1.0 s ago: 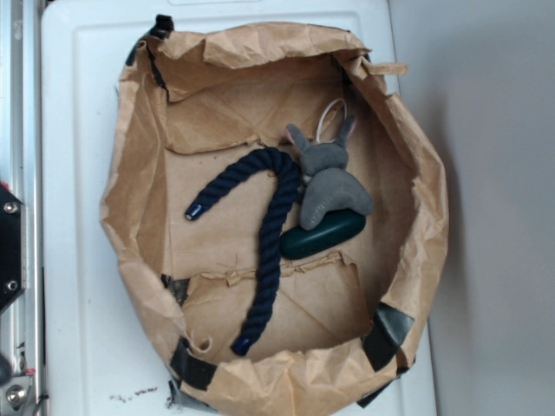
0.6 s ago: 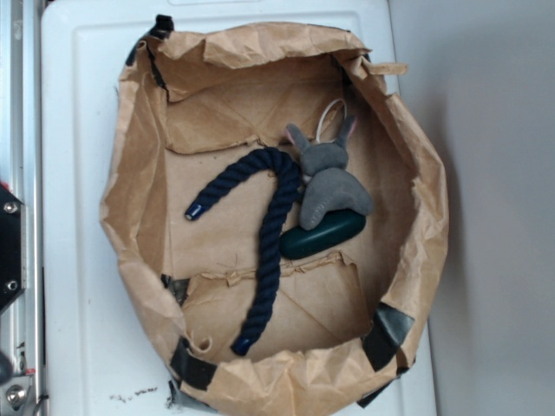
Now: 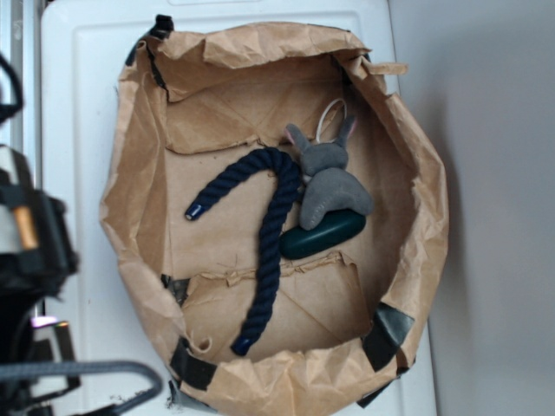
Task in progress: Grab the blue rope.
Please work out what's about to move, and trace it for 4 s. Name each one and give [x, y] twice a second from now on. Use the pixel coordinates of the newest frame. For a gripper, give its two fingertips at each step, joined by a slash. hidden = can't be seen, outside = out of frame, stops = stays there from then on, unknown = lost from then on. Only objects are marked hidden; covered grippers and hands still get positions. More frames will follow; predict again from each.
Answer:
black robot gripper: [4, 282]/[39, 347] [116, 238]/[155, 307] [217, 212]/[256, 282] [208, 212]/[246, 285] [241, 189]/[290, 256] [233, 196]/[288, 252] [227, 205]/[275, 259] [234, 222]/[273, 267] [241, 239]/[271, 276]

